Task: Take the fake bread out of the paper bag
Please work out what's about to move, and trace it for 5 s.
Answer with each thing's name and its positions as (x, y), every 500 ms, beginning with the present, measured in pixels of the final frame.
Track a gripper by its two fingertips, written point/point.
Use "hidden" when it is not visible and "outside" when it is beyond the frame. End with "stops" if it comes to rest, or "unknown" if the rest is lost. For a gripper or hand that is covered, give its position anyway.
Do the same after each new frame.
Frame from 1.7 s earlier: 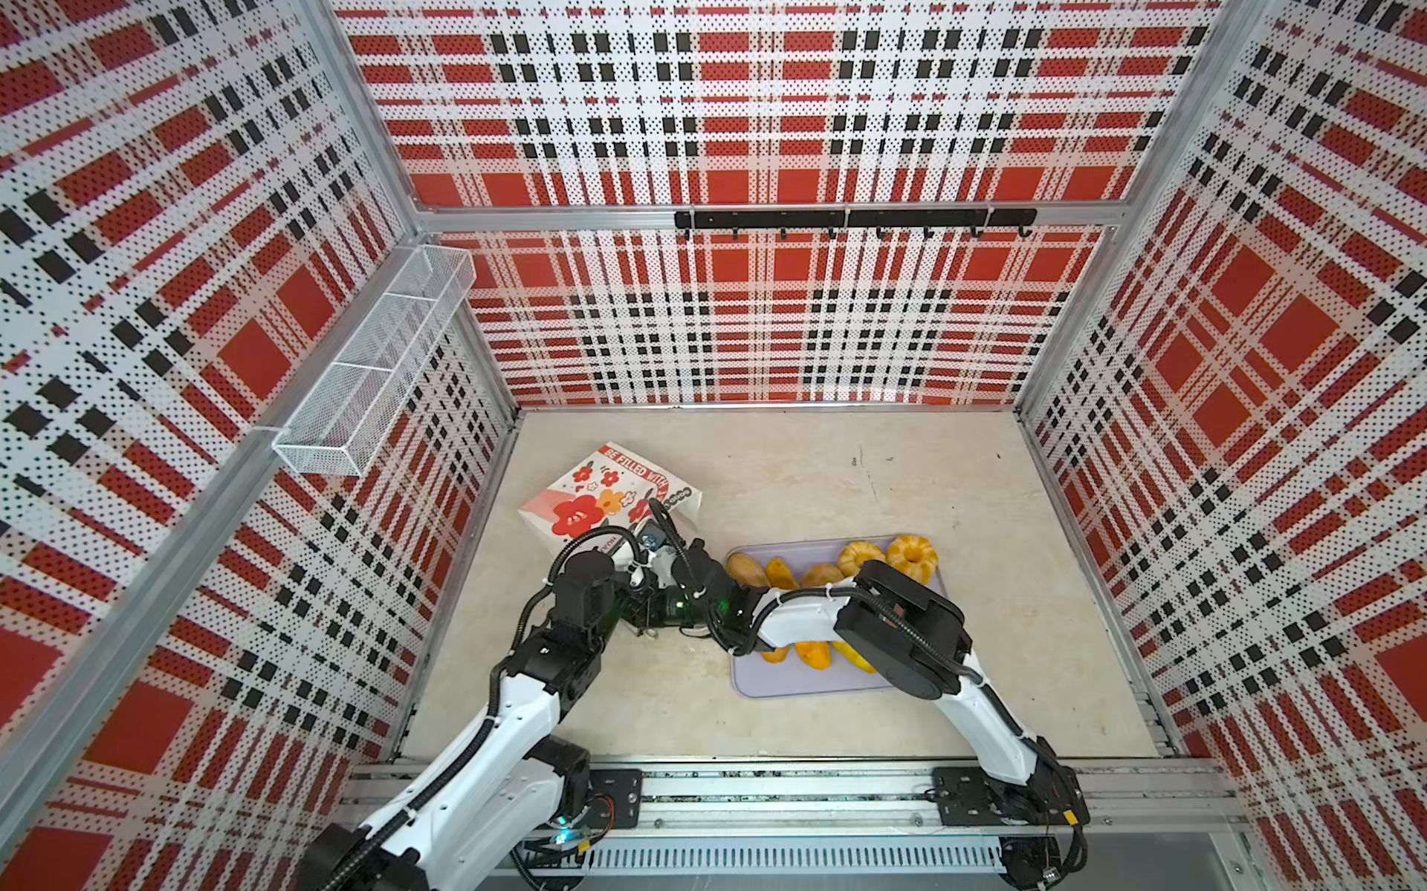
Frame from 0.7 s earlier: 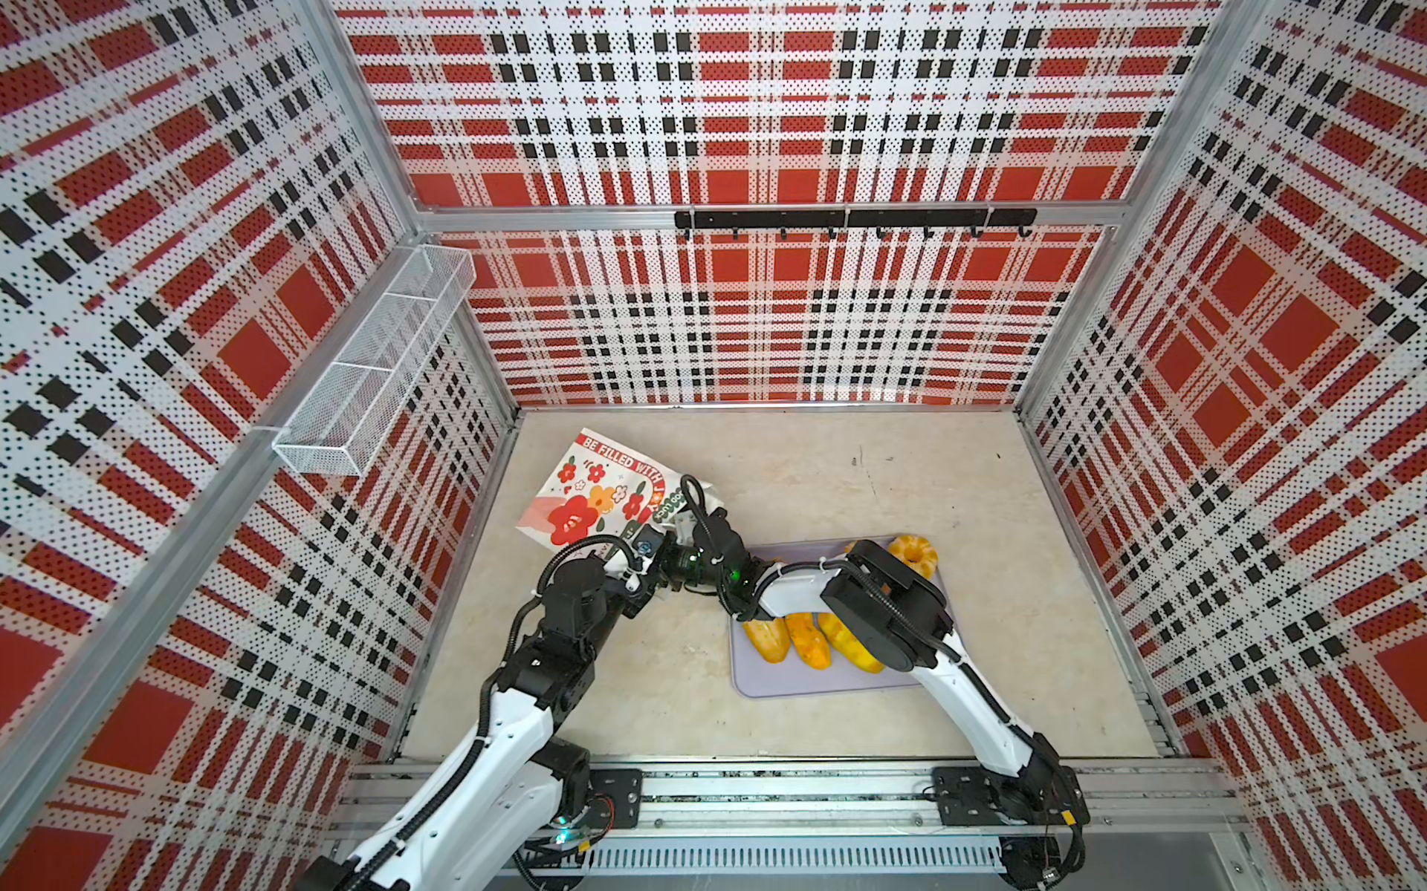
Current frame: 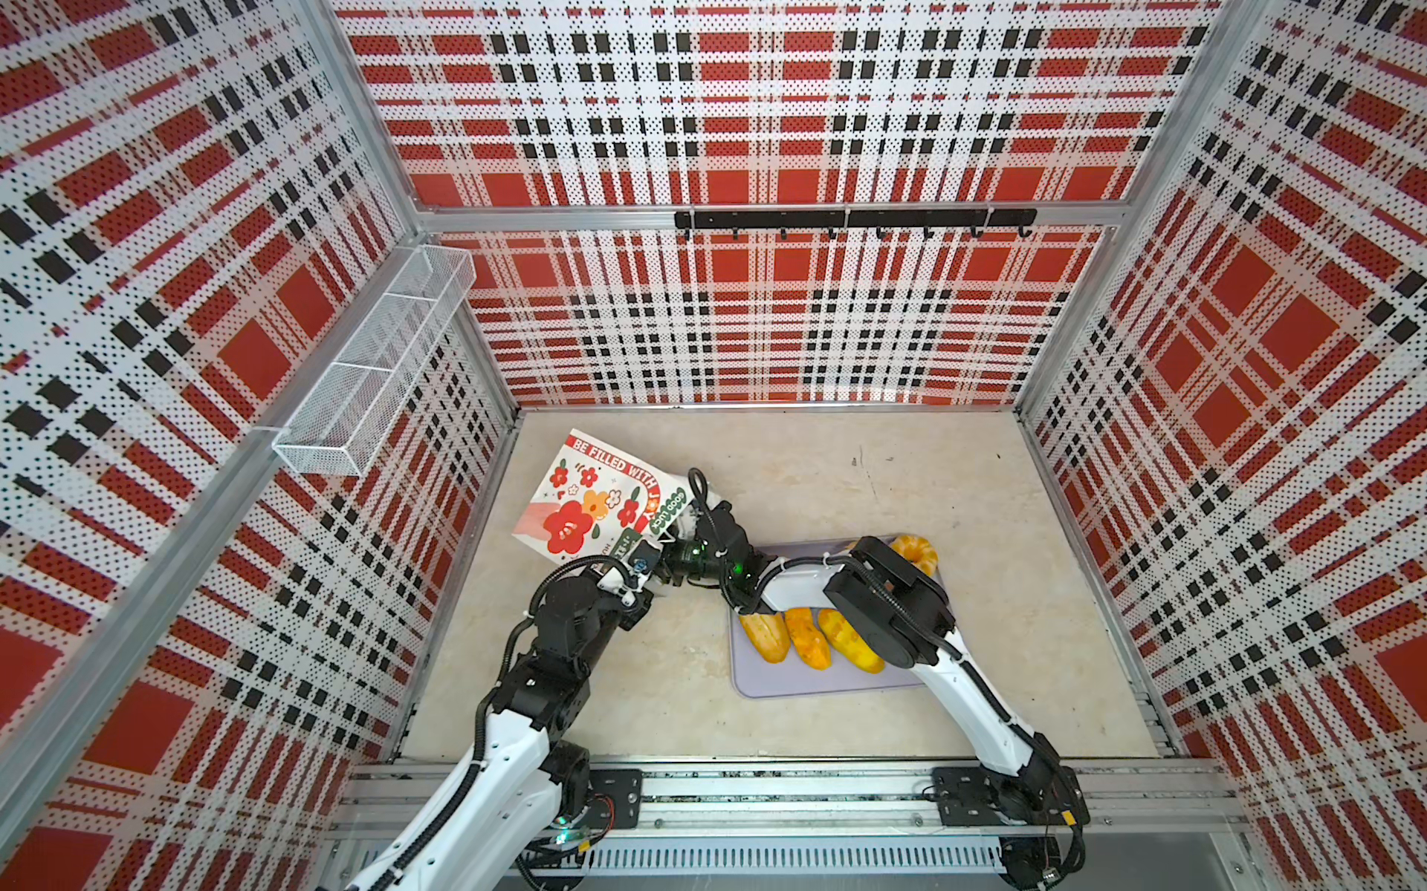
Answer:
robot's right gripper: (619, 542)/(626, 552) (640, 557)/(647, 568) (647, 550)/(654, 562) (650, 554)/(658, 566) (657, 562)/(665, 574) (640, 540)/(649, 551) (646, 549)/(656, 560) (653, 557)/(662, 567) (658, 556)/(667, 566) (665, 557)/(674, 568) (651, 544)/(658, 552)

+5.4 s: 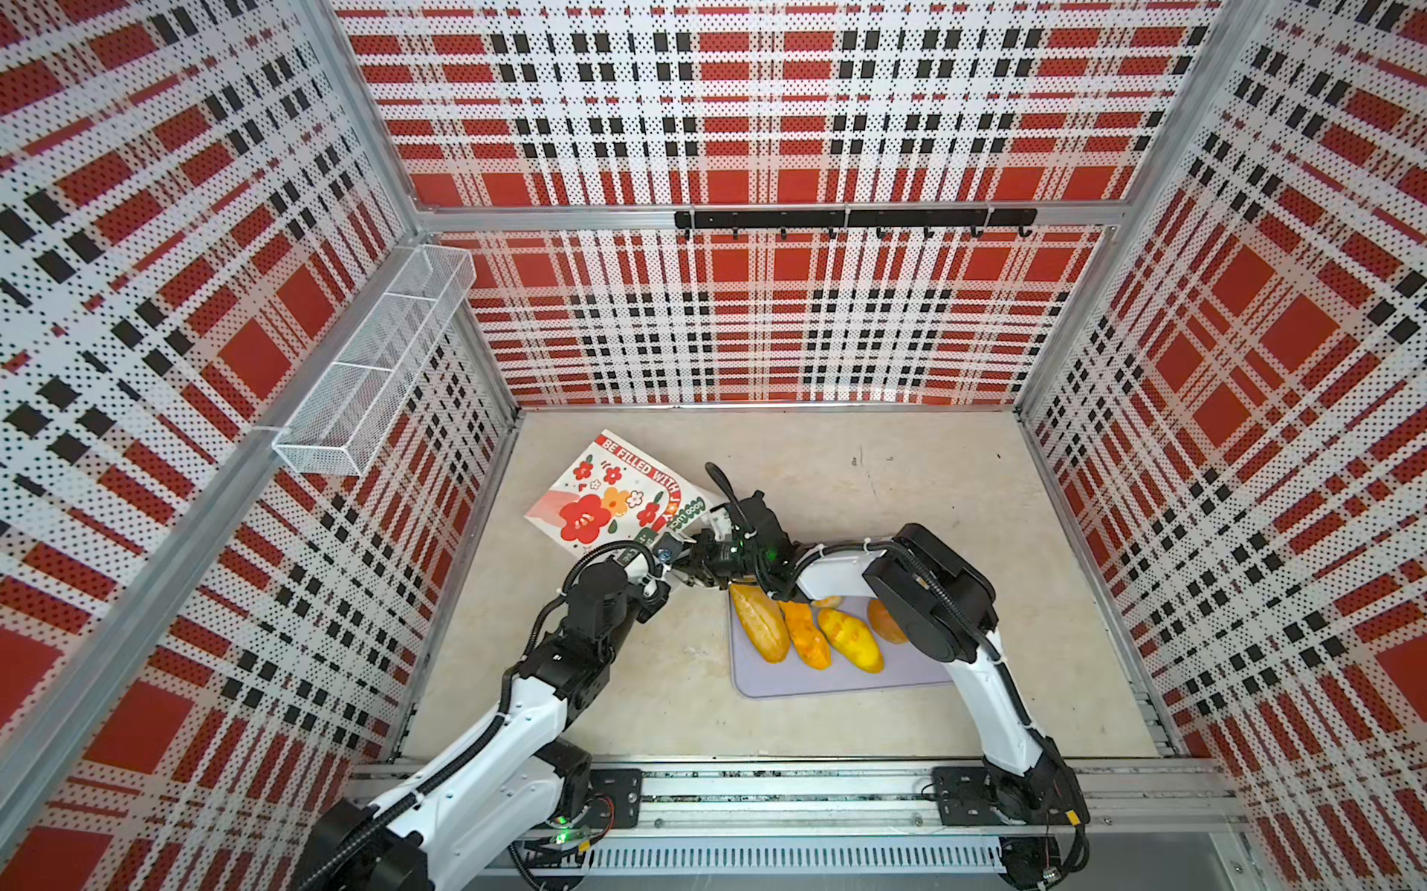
yellow oval fake bread: hidden hidden hidden hidden (641, 526) (661, 516) (707, 520) (787, 541) (882, 582) (929, 611) (939, 628)
metal tongs with white tips: hidden hidden (661, 542) (677, 553) (688, 559) (708, 556) (755, 566) (838, 595) (934, 635) (970, 655) (975, 665)
robot's left gripper: (649, 550)/(649, 550) (639, 548)/(639, 548) (632, 546)/(632, 546) (622, 539)/(622, 539) (624, 535)/(624, 535) (628, 503)/(628, 504) (630, 507)/(630, 507) (625, 511)/(625, 511) (623, 515)/(623, 515) (625, 528)/(625, 528) (628, 529)/(628, 529)
robot's right gripper: (662, 559)/(667, 565) (668, 552)/(672, 558) (669, 549)/(672, 555) (687, 575)/(691, 581) (700, 574)/(704, 579) (716, 587)/(721, 592) (762, 582)/(768, 585) (859, 620)/(867, 621) (949, 666)/(961, 667) (991, 688)/(1006, 690) (979, 690)/(994, 691)

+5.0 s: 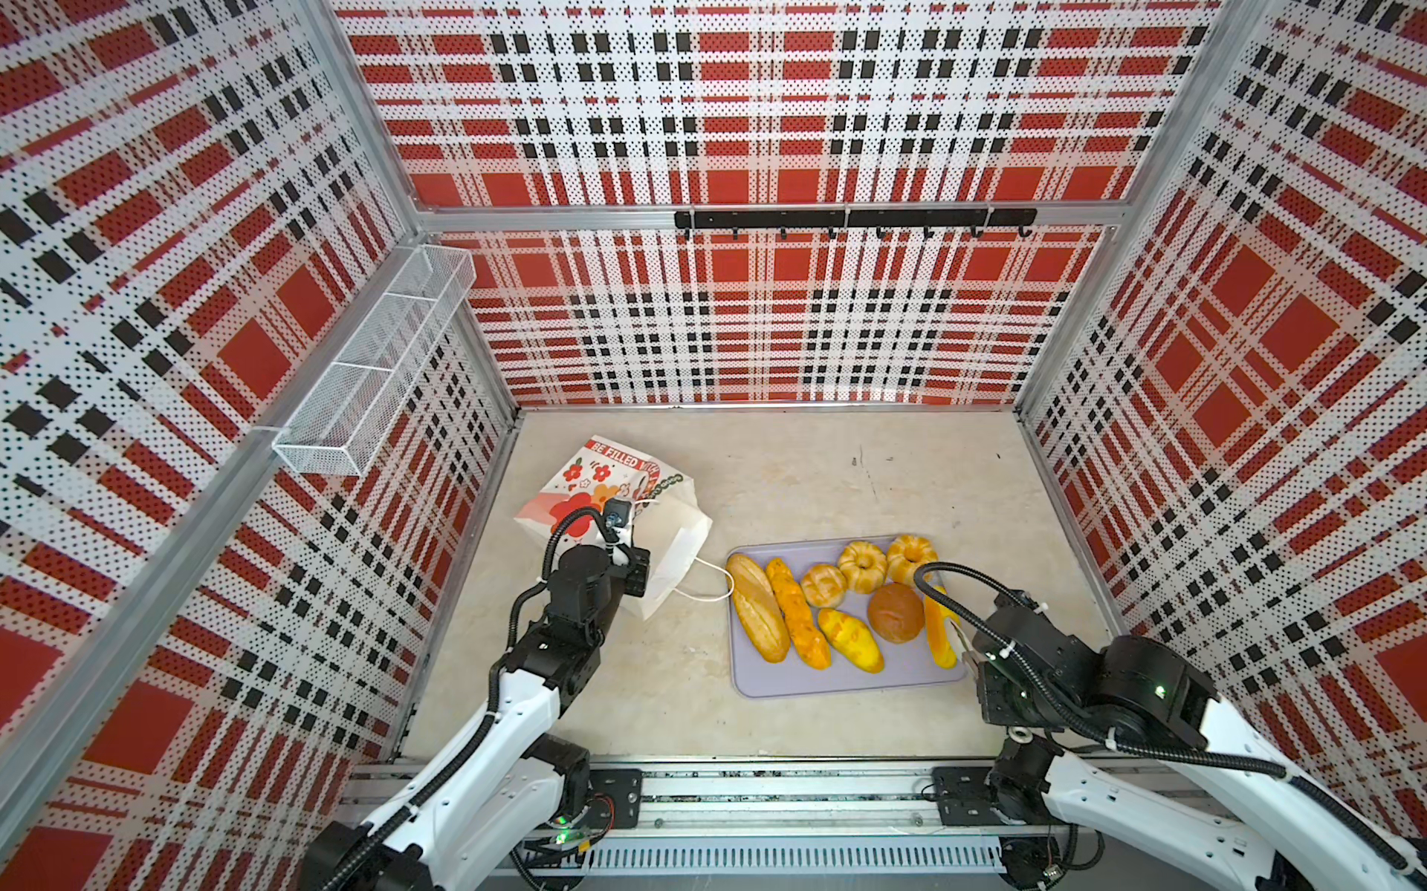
floral paper bag: (618, 512) (618, 512) (618, 512) (620, 512) (622, 512) (623, 513) (627, 515) (669, 483) (660, 447) (661, 431) (651, 431)
metal tongs with white tips: (977, 666) (962, 658) (968, 647) (980, 628) (961, 619) (950, 617) (974, 570) (959, 499) stops
robot's left gripper: (628, 529)/(628, 529) (628, 529)/(628, 529) (629, 530)/(629, 530) (632, 531)/(632, 531) (634, 532)/(634, 532) (635, 532)/(635, 532) (636, 533)/(636, 533) (624, 493)/(624, 493) (607, 429)/(607, 429) (623, 402)/(623, 402) (614, 418)/(639, 401)
robot's right gripper: (981, 692)/(996, 693) (963, 685)/(982, 685) (976, 671)/(990, 672) (977, 636)/(991, 637) (946, 637)/(959, 639) (943, 650)/(955, 653) (967, 582)/(979, 587) (955, 508)/(965, 508) (954, 488)/(1005, 486) (959, 494)/(1015, 500) (953, 531)/(1007, 540)

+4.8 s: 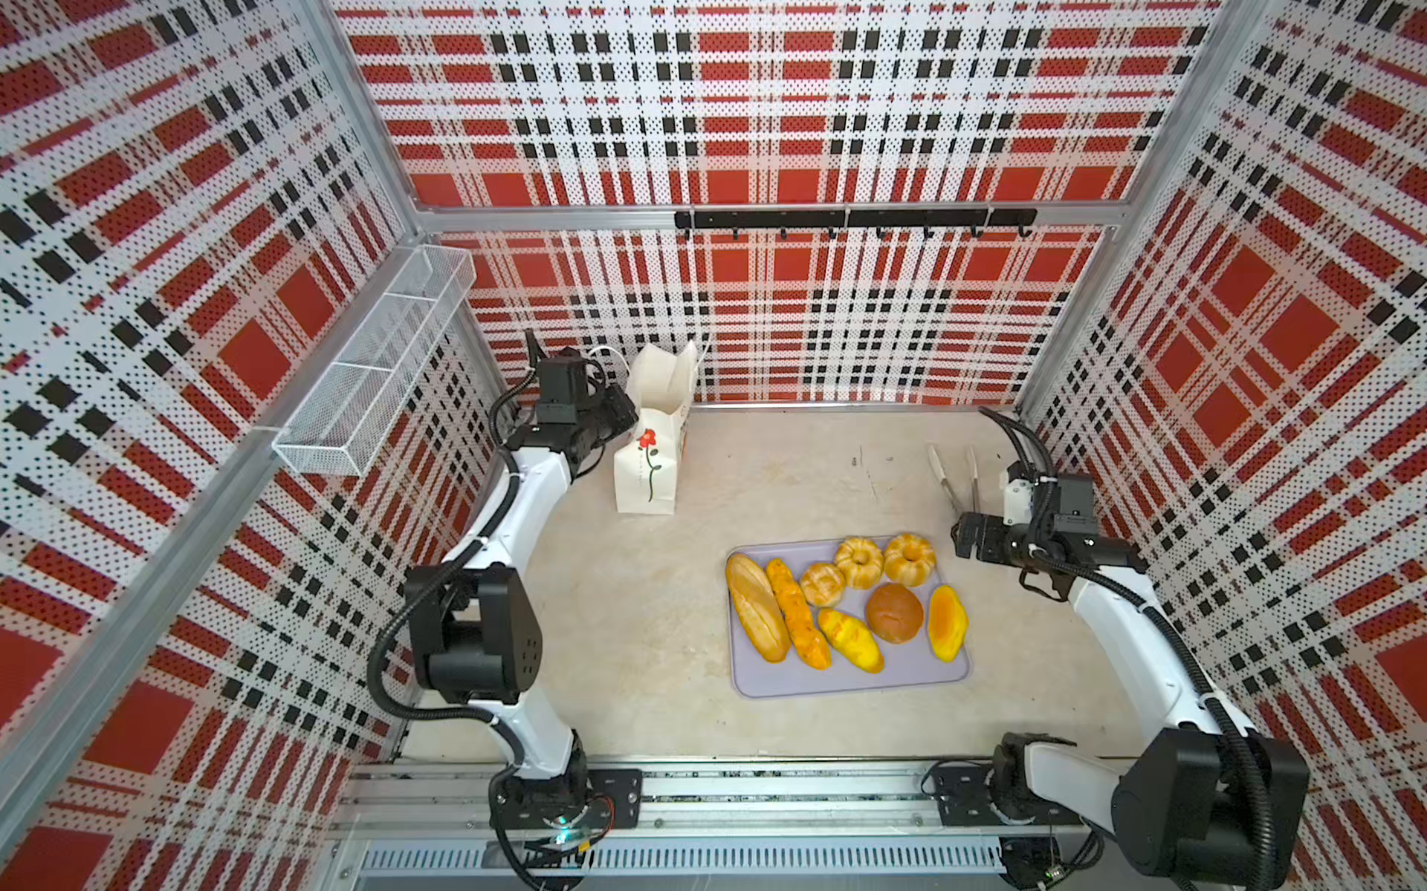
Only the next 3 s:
robot's left gripper: (627, 408)/(631, 405) (595, 414)/(636, 390) (559, 435)/(608, 419) (547, 526)/(602, 517) (573, 538)/(627, 536) (605, 509)/(656, 517) (593, 522)/(644, 527)
robot's right gripper: (953, 532)/(1008, 541) (952, 534)/(1006, 544) (961, 524)/(1017, 534) (955, 548)/(1011, 549) (914, 533)/(959, 523) stops

